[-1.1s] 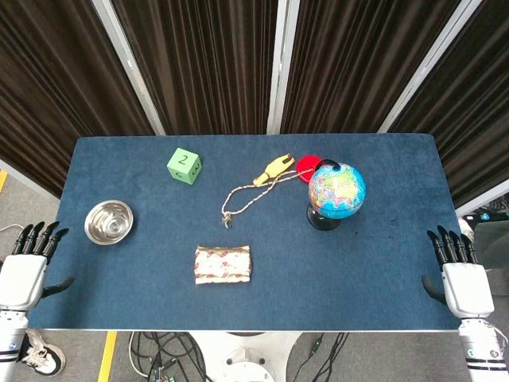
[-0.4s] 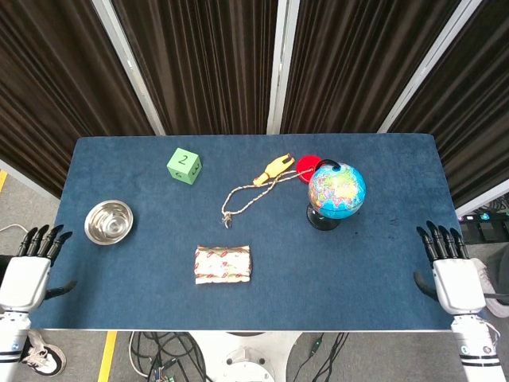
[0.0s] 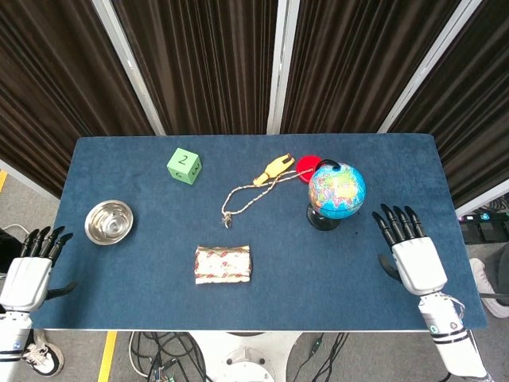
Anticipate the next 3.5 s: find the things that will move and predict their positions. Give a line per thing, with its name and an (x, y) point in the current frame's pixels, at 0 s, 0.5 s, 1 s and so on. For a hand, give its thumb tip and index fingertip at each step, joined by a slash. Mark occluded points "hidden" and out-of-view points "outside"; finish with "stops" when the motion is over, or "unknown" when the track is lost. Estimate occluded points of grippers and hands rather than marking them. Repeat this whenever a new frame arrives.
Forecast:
right robot hand: (379, 255)/(373, 213) (346, 250)/(330, 211) (355, 245)/(341, 205) (374, 238)/(368, 195) (385, 234)/(381, 192) (353, 247)/(339, 208) (358, 245)/(345, 204) (390, 237)/(388, 194)

